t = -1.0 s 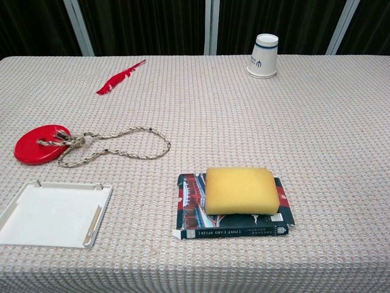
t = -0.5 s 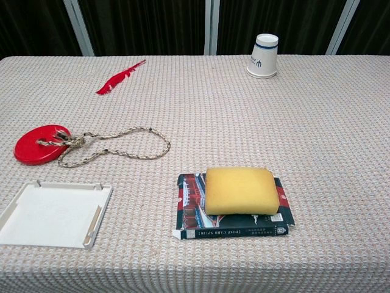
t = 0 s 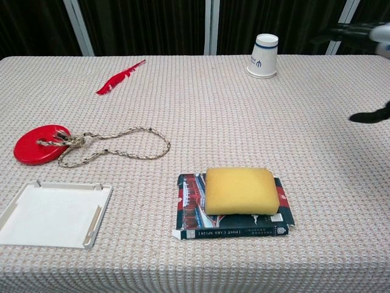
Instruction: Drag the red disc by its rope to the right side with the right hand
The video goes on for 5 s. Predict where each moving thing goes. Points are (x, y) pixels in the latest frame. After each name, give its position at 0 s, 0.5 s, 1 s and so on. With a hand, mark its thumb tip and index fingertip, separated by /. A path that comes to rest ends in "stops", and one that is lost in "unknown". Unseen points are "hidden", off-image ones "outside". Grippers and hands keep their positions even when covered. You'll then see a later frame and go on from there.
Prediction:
red disc: (43, 145) (43, 145) (43, 145) (43, 145) (43, 145) (43, 145) (43, 145) (43, 145) (128, 131) (261, 109) (340, 100)
braided rope loop: (105, 145) (105, 145) (105, 145) (105, 145) (105, 147) (106, 149) (103, 144) (116, 126) (207, 88) (323, 72) (380, 78)
five-fingered robot hand: (350, 118)/(310, 41) (234, 145)/(190, 81) (180, 157)/(152, 112) (163, 169)/(148, 141) (159, 177)/(155, 157) (155, 175)/(161, 163) (150, 147)/(160, 142) (165, 103)/(179, 105) (263, 50)/(279, 54) outside outside

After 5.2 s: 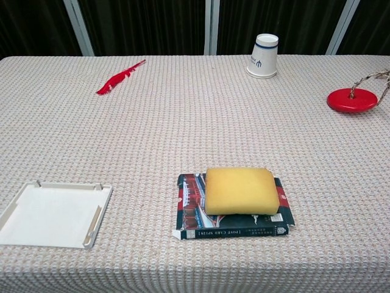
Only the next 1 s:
red disc: (352, 101) (341, 107) (341, 107)
braided rope loop: (385, 82) (345, 68) (328, 110)

